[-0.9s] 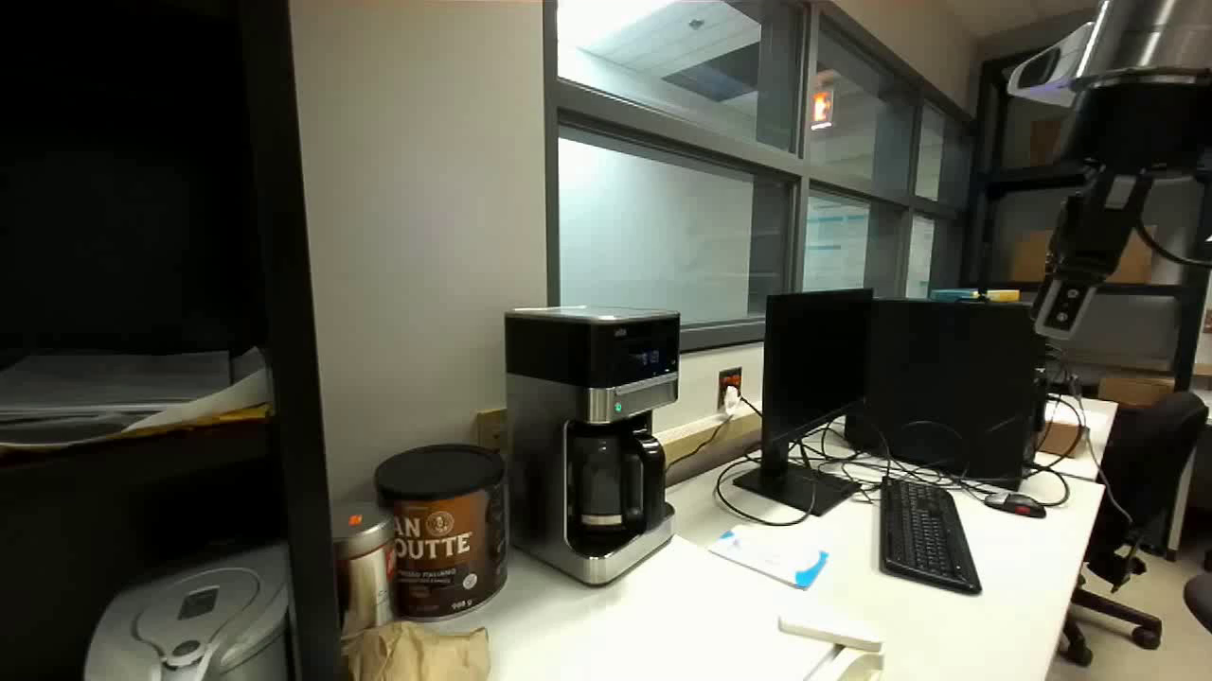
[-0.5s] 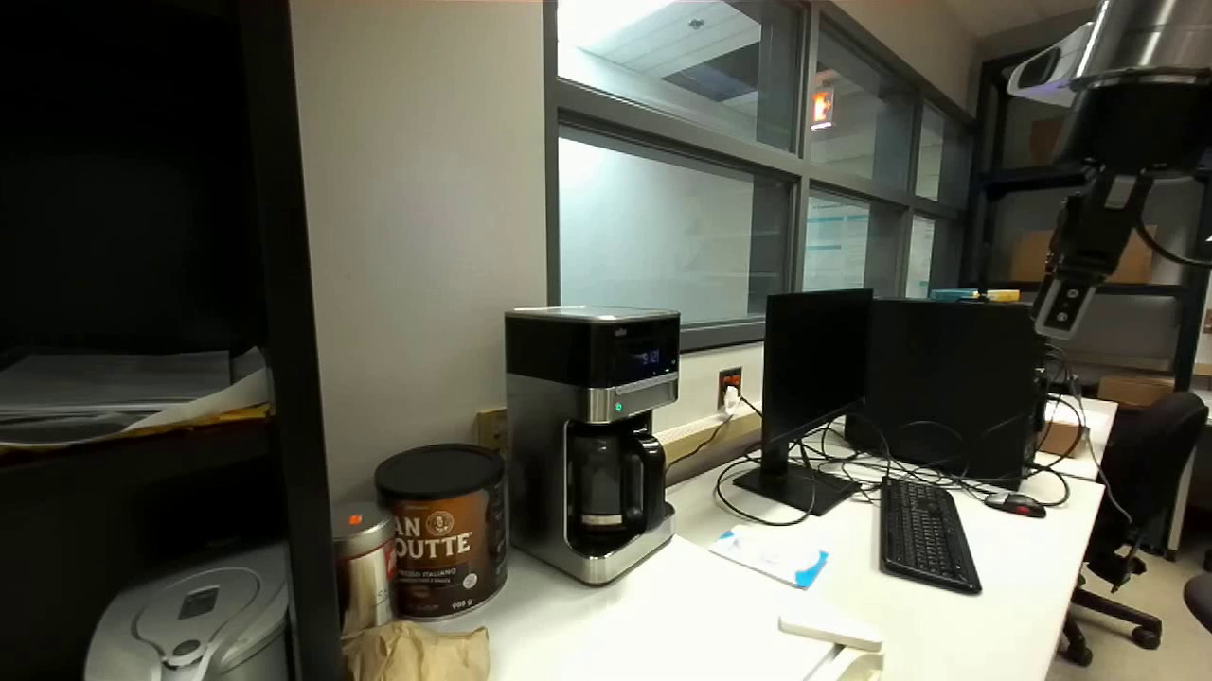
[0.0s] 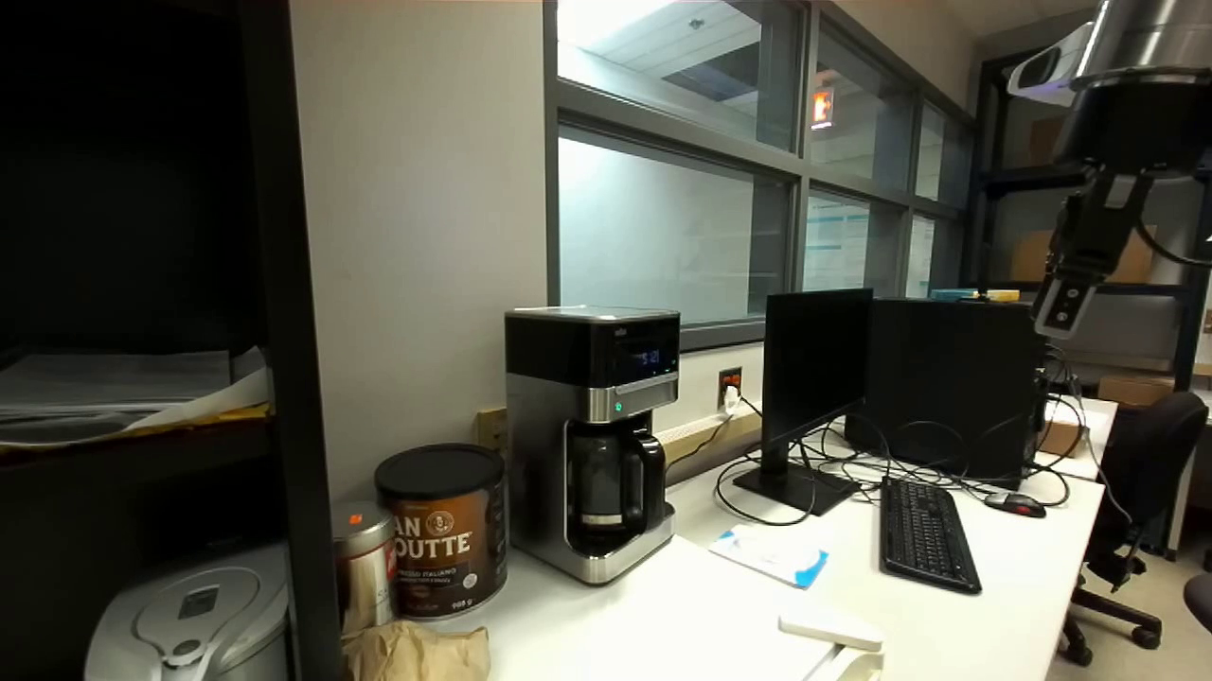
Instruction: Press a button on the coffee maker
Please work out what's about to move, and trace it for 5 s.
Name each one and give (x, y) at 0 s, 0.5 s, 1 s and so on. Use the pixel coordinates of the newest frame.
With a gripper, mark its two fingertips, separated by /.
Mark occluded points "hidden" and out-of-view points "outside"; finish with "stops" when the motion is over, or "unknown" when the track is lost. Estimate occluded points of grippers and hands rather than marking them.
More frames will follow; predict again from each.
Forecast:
gripper: (1037, 319)/(1040, 333) (1001, 315)/(998, 341) (924, 315)/(921, 350) (845, 334)/(844, 346) (785, 346)/(785, 347) (748, 360)/(748, 361) (722, 369)/(722, 370) (703, 373)/(703, 373) (684, 379)/(684, 379) stops

